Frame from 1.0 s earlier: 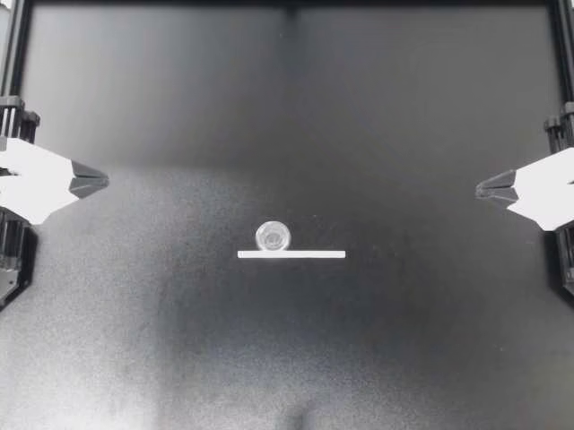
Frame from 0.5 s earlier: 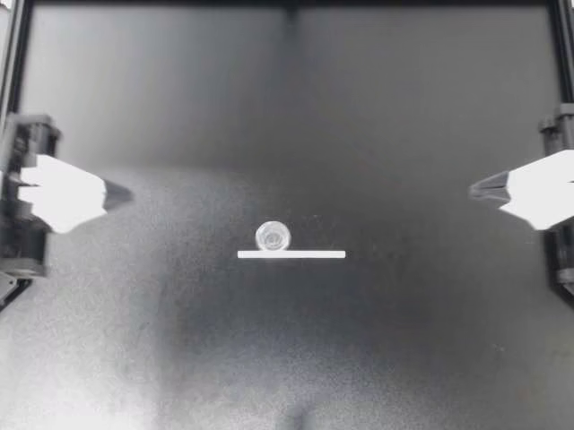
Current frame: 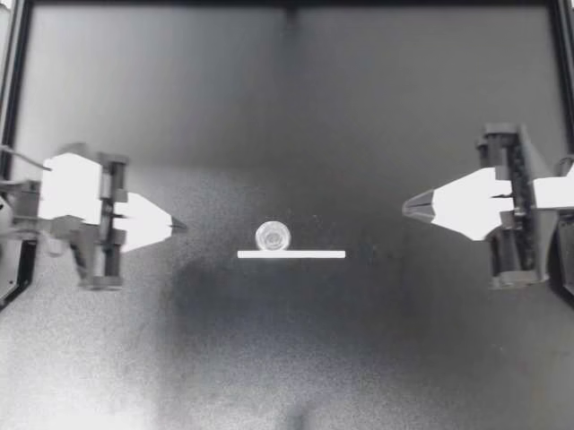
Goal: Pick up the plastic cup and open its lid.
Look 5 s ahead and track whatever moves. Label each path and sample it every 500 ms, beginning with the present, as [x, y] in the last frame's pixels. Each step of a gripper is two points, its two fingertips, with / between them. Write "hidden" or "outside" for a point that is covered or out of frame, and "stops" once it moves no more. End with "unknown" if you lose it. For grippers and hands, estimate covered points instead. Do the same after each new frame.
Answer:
robot's left gripper: [176, 231]/[176, 233] [210, 214]/[207, 265] [237, 210]/[237, 258] [250, 216]/[249, 263] [260, 218]/[260, 265] [264, 221]/[263, 267] [265, 221]/[264, 267] [271, 223]/[270, 267] [272, 227]/[271, 262] [272, 232]/[271, 261] [267, 224]/[266, 255]
robot's right gripper: [412, 205]/[412, 205] [363, 218]/[363, 218] [333, 226]/[333, 226] [298, 225]/[298, 225] [280, 237]/[280, 237] [282, 238]/[282, 238] [288, 235]/[288, 235] [284, 236]/[284, 236] [285, 252]/[285, 252] [298, 253]/[298, 253] [298, 213]/[298, 213]

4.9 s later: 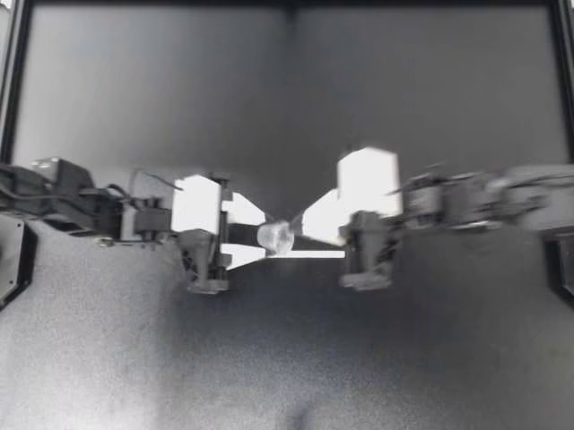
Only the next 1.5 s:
clear plastic cup with lid: [275, 236] [280, 225] [284, 214] [288, 203]
robot's left gripper: [268, 228]/[267, 258] [267, 220]/[263, 250] [273, 216]/[265, 246] [282, 208]/[275, 238]
robot's right gripper: [293, 225]/[293, 225] [335, 224]/[334, 212] [344, 221]/[343, 189] [325, 222]/[329, 198]

